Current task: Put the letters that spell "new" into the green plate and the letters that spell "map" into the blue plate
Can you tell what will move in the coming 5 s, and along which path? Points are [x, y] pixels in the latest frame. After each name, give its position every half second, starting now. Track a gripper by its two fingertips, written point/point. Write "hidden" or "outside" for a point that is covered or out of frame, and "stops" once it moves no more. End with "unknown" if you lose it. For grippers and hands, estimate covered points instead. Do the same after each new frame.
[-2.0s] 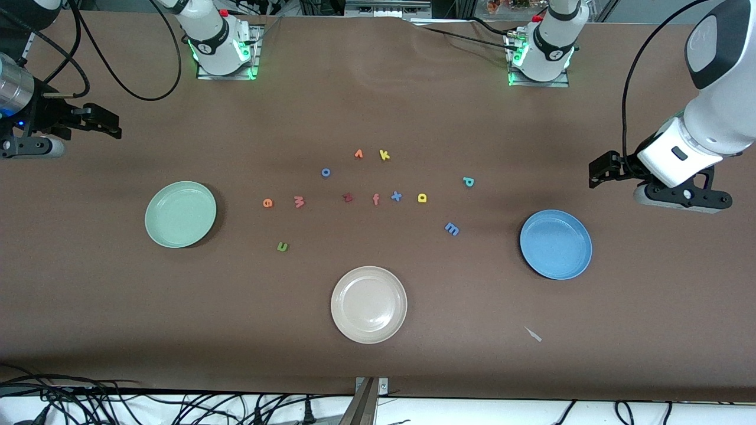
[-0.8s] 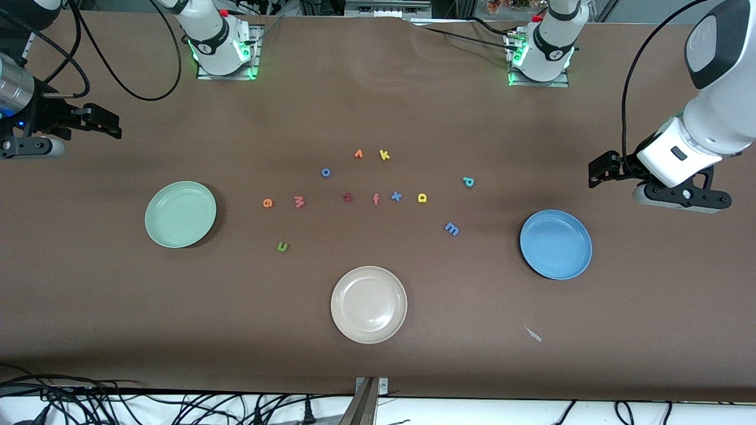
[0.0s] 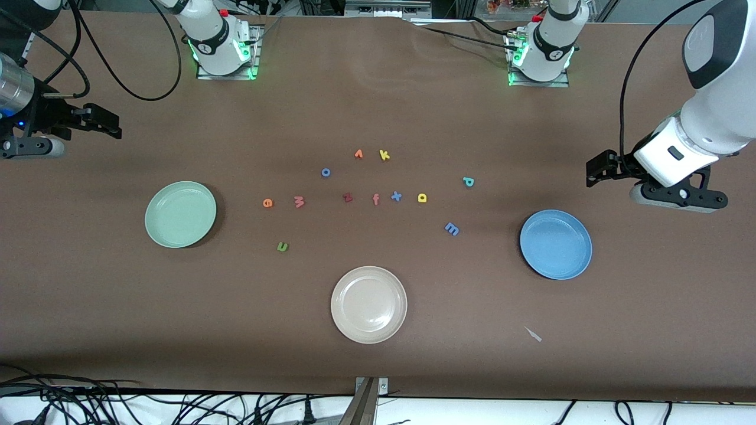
robot's left gripper: [590, 182]/[634, 188] [589, 182]/[633, 188] [588, 181]/[632, 187] [588, 180]/[632, 186] [589, 180]/[633, 186] [589, 180]/[633, 186] [591, 177]/[635, 183] [592, 175]/[635, 180] [592, 175]/[635, 180] [592, 175]/[636, 180] [600, 169]/[644, 173]
robot's right gripper: [72, 136]/[118, 135] [73, 136]/[119, 135] [73, 136]/[119, 135] [73, 137]/[119, 135] [73, 137]/[119, 135] [73, 137]/[119, 135] [73, 137]/[119, 135] [73, 137]/[119, 135] [76, 138]/[121, 137] [90, 148]/[134, 146] [139, 175]/[180, 170]

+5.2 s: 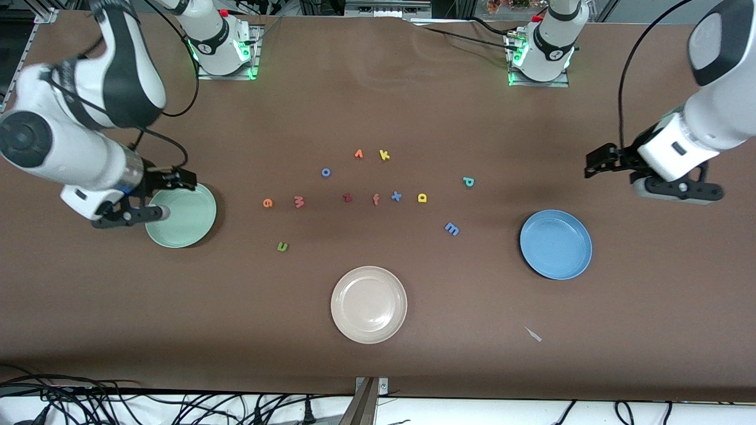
robot's left gripper: [587, 173]/[629, 178] [510, 190]/[548, 192] [470, 211]/[502, 198] [444, 214]/[471, 196] [438, 234]/[462, 215] [438, 235]/[455, 221] [445, 234]/[455, 226] [452, 237]/[458, 231] [490, 241]/[498, 235] [537, 244]/[545, 240] [520, 243]/[545, 233]
robot's right gripper: [153, 193]/[192, 187] [212, 212]/[246, 211] [242, 214]/[272, 215] [250, 211]/[280, 212] [256, 205]/[279, 206] [261, 205]/[274, 206] [263, 206]/[272, 206] [237, 209]/[247, 211] [196, 213]/[206, 216] [175, 217]/[184, 218] [175, 220]/[193, 221]

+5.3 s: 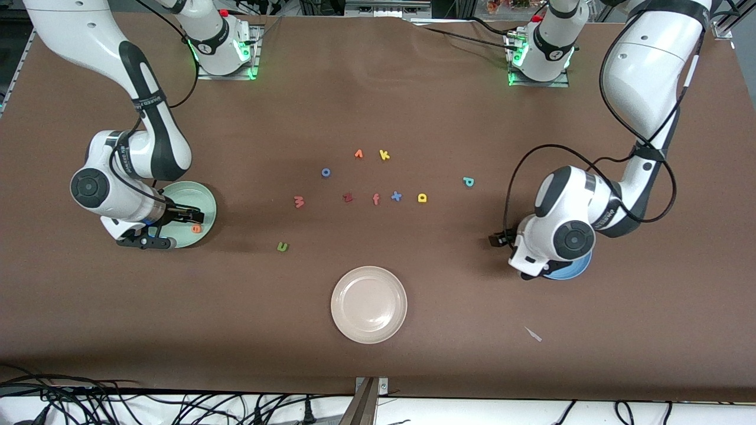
robot's left gripper: [497, 235]/[528, 224] [472, 213]/[500, 199] [468, 198]/[487, 177] [465, 191]/[477, 170] [461, 190]/[469, 173] [463, 186]/[466, 179] [465, 186]/[469, 178] [497, 196]/[502, 189] [540, 219]/[547, 212] [547, 232]/[558, 223] [517, 231]/[543, 215]
robot's right gripper: [170, 219]/[199, 221] [217, 215]/[247, 222] [257, 210]/[287, 216] [276, 206]/[306, 208] [283, 203]/[309, 202] [288, 203]/[304, 203] [293, 204]/[301, 203] [259, 210]/[267, 211] [200, 207]/[209, 209] [176, 208]/[191, 213] [184, 214]/[215, 223]

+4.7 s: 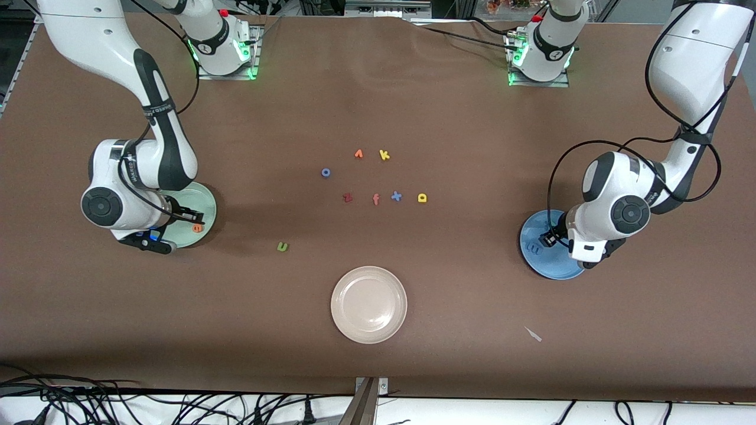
yellow letter a: [422, 198] [422, 198] hidden hidden hidden hidden hidden hidden [552, 249] stops
robot's left gripper: [544, 235]/[561, 222] [490, 223]/[517, 207] [413, 187]/[443, 179] [408, 190]/[437, 189] [411, 194]/[432, 194] [419, 199]/[427, 199] [473, 218]/[482, 219] [548, 234]/[558, 235] [558, 242]/[579, 246] [565, 232]/[606, 238] [577, 217]/[622, 218]
robot's right gripper: [174, 209]/[196, 215] [201, 216]/[232, 226] [241, 224]/[269, 239] [261, 237]/[288, 250] [269, 241]/[291, 252] [276, 245]/[286, 250] [277, 245]/[285, 249] [224, 233]/[233, 235] [181, 215]/[190, 217] [166, 211]/[196, 214] [178, 201]/[213, 205]

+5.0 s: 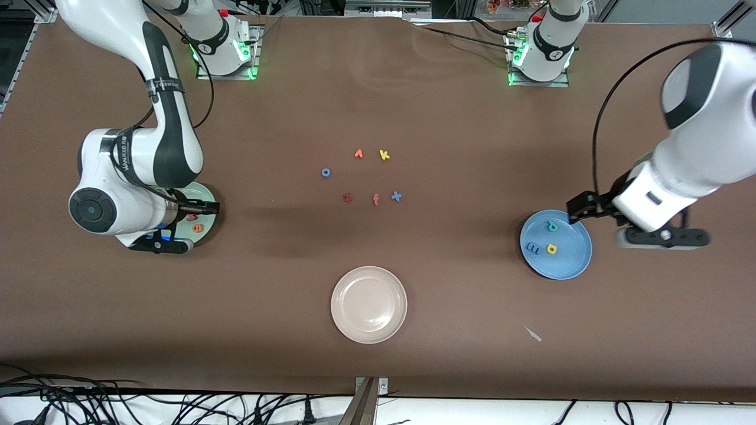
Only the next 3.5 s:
robot's left gripper: [573, 218]/[617, 220] [598, 174]/[647, 176] [588, 158]/[636, 162] [584, 159]/[631, 162] [591, 165]/[639, 168] [595, 168]/[643, 171] [596, 169]/[645, 172] [603, 167]/[652, 169]
robot's right gripper: [177, 203]/[213, 206] [168, 198]/[205, 200] [116, 174]/[157, 177] [71, 131]/[117, 136] [60, 131]/[107, 137] [64, 133]/[110, 139] stops

